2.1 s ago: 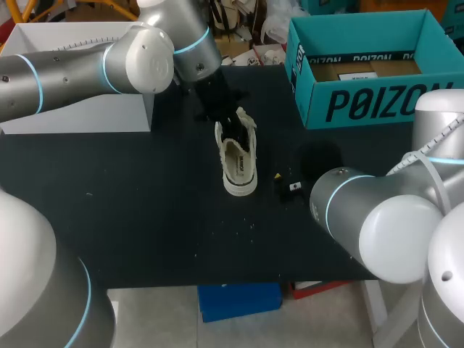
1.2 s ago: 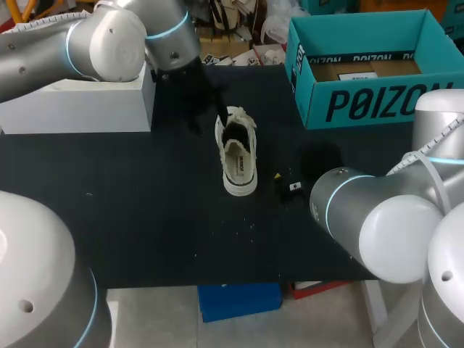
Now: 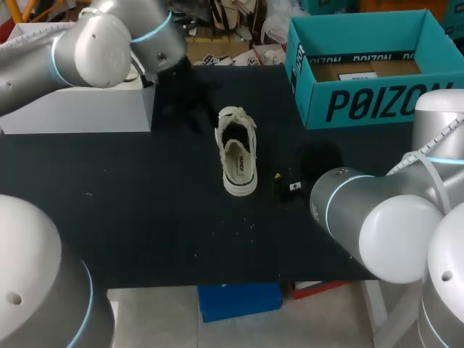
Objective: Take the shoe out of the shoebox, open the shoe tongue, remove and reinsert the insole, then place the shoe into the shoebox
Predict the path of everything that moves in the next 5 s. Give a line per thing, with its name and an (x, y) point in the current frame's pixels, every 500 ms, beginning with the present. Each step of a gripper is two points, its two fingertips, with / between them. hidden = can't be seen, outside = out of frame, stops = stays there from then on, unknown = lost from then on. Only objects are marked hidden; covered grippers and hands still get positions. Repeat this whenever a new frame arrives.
robot's left gripper: (220, 124)/(209, 129) (206, 104)/(182, 132) (197, 94)/(186, 128) (177, 85)/(175, 118) (179, 92)/(175, 125) (174, 89)/(168, 121) stops
robot's right gripper: (281, 177)/(321, 166) (281, 177)/(321, 166) (281, 177)/(321, 166) (281, 177)/(321, 166) (281, 177)/(321, 166) (281, 177)/(321, 166) (281, 177)/(321, 166) (275, 162)/(314, 150) (262, 154)/(302, 142) (237, 121)/(274, 117) (236, 133)/(264, 129)

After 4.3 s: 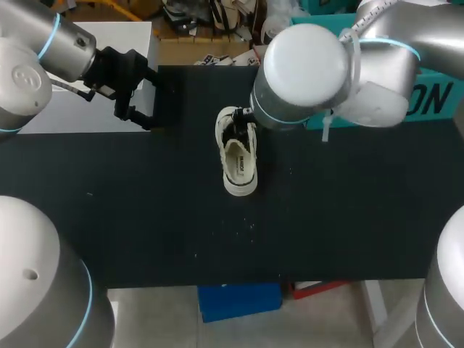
black and white canvas shoe: (236, 151) (236, 151) (236, 151) (236, 151) (238, 151) (240, 149) (269, 120) (289, 103) (312, 82) (346, 51) (366, 39)
robot's right gripper: (247, 131)/(285, 125) (229, 127)/(265, 122) (253, 136)/(269, 135) (253, 141)/(268, 139) (250, 147)/(266, 144) (255, 145)/(256, 145) (278, 114)/(278, 113) (297, 85)/(297, 85) (312, 73)/(312, 72) (340, 33)/(340, 33) (364, 20)/(364, 19)

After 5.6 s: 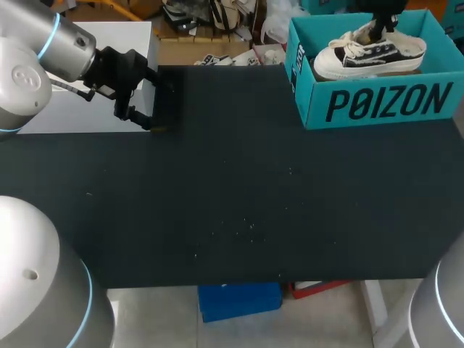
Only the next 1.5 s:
black and white canvas shoe: (370, 54) (370, 69) (368, 83) (368, 85)
robot's right gripper: (366, 41)/(366, 41) (366, 60)/(366, 60) (363, 77)/(362, 76) (366, 78)/(365, 72)

